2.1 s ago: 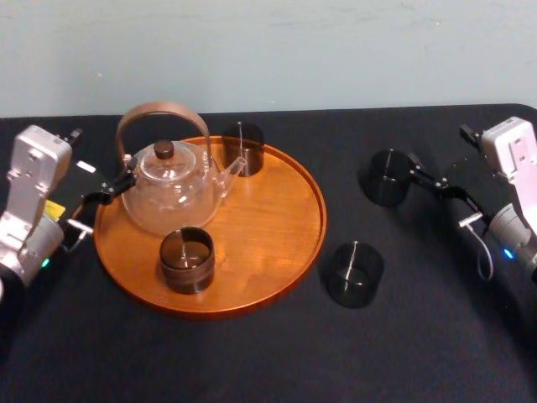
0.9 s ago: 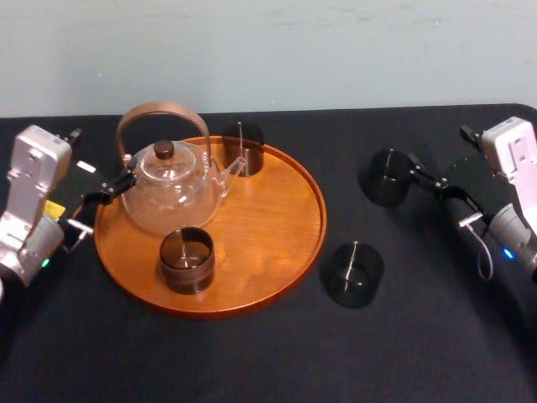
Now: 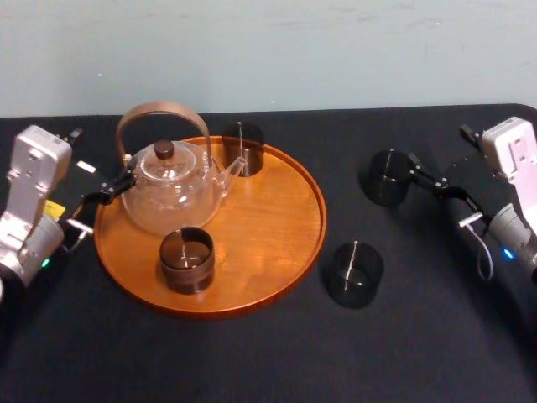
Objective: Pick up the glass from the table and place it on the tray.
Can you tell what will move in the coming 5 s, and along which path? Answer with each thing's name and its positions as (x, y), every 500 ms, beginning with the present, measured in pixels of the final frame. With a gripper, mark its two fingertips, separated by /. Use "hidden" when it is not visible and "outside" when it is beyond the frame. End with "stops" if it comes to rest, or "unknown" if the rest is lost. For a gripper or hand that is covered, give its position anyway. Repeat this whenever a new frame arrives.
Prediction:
robot's right gripper: (415, 159)/(462, 135) (403, 181)/(447, 153) (401, 204)/(443, 173) (405, 233)/(444, 197) (402, 262)/(440, 225) (385, 278)/(422, 240) (369, 290)/(402, 252) (360, 299)/(392, 259) (359, 302)/(391, 263) (355, 297)/(386, 260) (349, 291)/(380, 256)

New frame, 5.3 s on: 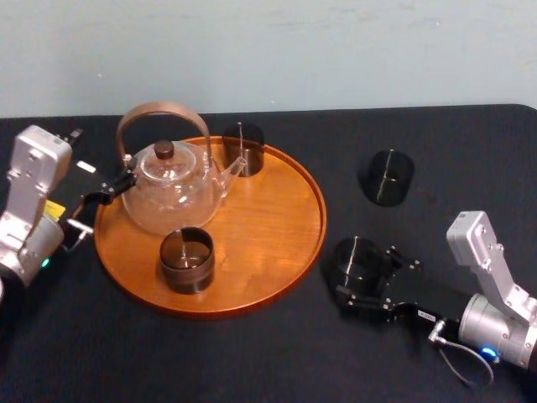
dark tinted glass: (356, 269) (353, 268) (352, 267) (350, 264) (337, 248) (313, 233) (287, 223) (270, 225) (261, 231) (258, 235) (259, 236)
robot's right gripper: (340, 292)/(369, 257) (330, 284)/(358, 249) (331, 283)/(358, 251) (330, 282)/(356, 251) (318, 266)/(345, 234) (292, 250)/(319, 215) (266, 242)/(292, 208) (249, 243)/(274, 209) (241, 251)/(266, 217) (240, 253)/(264, 220) (240, 255)/(264, 222)

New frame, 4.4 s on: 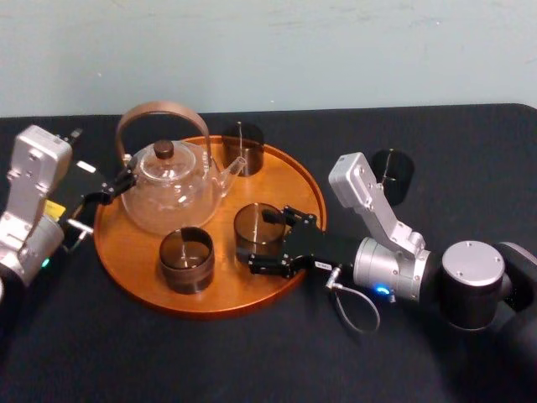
dark tinted glass: (258, 235) (258, 236) (259, 237) (259, 244) (257, 250) stops
robot's right gripper: (239, 253)/(264, 220) (240, 255)/(264, 222) (240, 255)/(265, 221) (239, 257)/(266, 220) (242, 265)/(268, 229) (251, 277)/(276, 240) (259, 285)/(284, 247) (294, 287)/(322, 250) (340, 270)/(370, 239) (376, 238)/(409, 213) (394, 219)/(429, 198)

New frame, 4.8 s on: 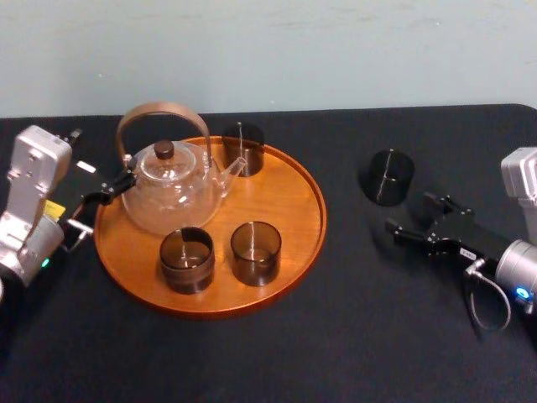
dark tinted glass: (388, 177) (388, 177) (388, 177) (389, 176) (390, 171) (390, 171) (390, 170) (387, 168) (383, 166) (373, 163) (339, 156)
robot's right gripper: (389, 225)/(424, 203) (397, 217)/(432, 197) (394, 202)/(429, 184) (386, 192)/(420, 175) (377, 189)/(411, 173) (370, 181)/(403, 164) (370, 180)/(401, 164) (371, 179)/(401, 164) (371, 181)/(401, 166) (354, 174)/(384, 155) (317, 171)/(346, 148)

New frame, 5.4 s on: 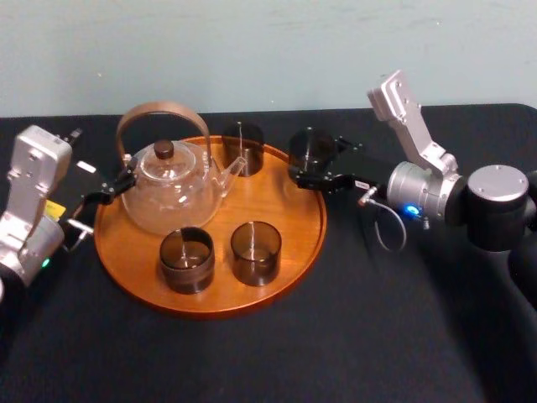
dark tinted glass: (311, 156) (288, 162) (282, 173) (276, 182) (275, 187) (276, 189) stops
robot's right gripper: (291, 172)/(319, 148) (269, 178)/(297, 153) (262, 188)/(289, 164) (257, 198)/(284, 173) (257, 200)/(283, 175) (256, 202)/(285, 174) (265, 211)/(293, 184) (294, 218)/(323, 189) (351, 192)/(385, 168) (387, 163)/(425, 144) (387, 163)/(425, 144)

